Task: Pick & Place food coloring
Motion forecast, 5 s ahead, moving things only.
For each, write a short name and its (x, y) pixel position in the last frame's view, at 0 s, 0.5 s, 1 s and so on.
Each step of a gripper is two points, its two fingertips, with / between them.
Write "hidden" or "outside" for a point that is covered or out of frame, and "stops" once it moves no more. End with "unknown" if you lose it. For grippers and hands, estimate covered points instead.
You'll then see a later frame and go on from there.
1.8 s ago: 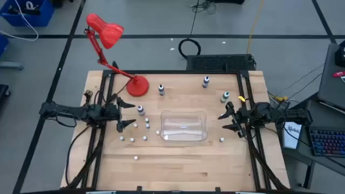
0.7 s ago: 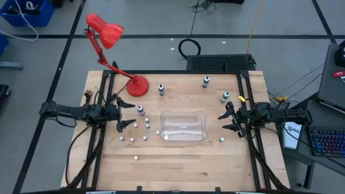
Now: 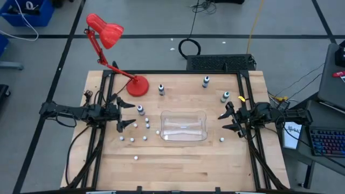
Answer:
robot's right gripper: (223, 125)/(220, 118) (223, 125)/(220, 118) (224, 123)/(221, 116) (228, 121)/(224, 113) (227, 118)/(223, 111) (219, 107)/(221, 102) (220, 113)/(225, 108) (223, 114)/(228, 110) (219, 115)/(224, 111) stops

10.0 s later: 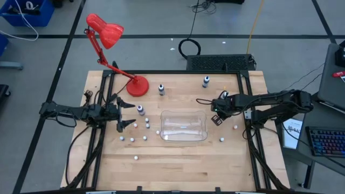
robot's right gripper: (219, 114)/(220, 113) (213, 103)/(214, 102) (189, 109)/(190, 108) (184, 127)/(184, 126) (185, 134)/(185, 133) (185, 135)/(185, 133) (184, 136)/(186, 130) (211, 131)/(214, 126) (234, 127)/(240, 124) (231, 129)/(236, 127) (230, 130)/(235, 128)

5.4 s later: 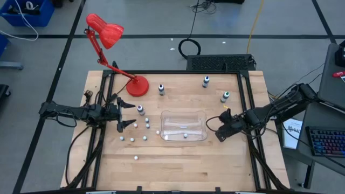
robot's right gripper: (217, 131)/(221, 128) (200, 128)/(201, 122) (216, 115)/(217, 109) (234, 125)/(236, 120) (237, 126)/(239, 121) (236, 127)/(240, 123) (237, 128)/(240, 124) (234, 127)/(238, 123) (234, 127)/(238, 123) (233, 123)/(238, 120) (238, 124)/(243, 121)

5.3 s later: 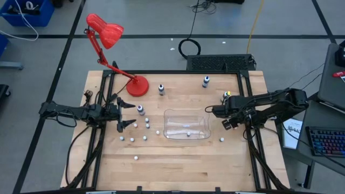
robot's right gripper: (237, 125)/(242, 123) (237, 124)/(242, 122) (238, 125)/(243, 123) (231, 124)/(236, 122) (233, 126)/(237, 124) (233, 127)/(238, 125) (234, 129)/(239, 126) (233, 121)/(238, 118) (230, 119)/(234, 116) (241, 127)/(244, 124) (236, 126)/(240, 123)

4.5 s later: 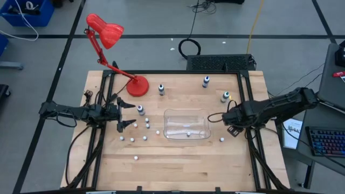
robot's right gripper: (241, 127)/(244, 124) (236, 126)/(240, 123) (236, 128)/(240, 125) (229, 134)/(233, 130) (228, 136)/(232, 133) (222, 138)/(226, 134) (227, 140)/(231, 135) (222, 140)/(226, 135) stops

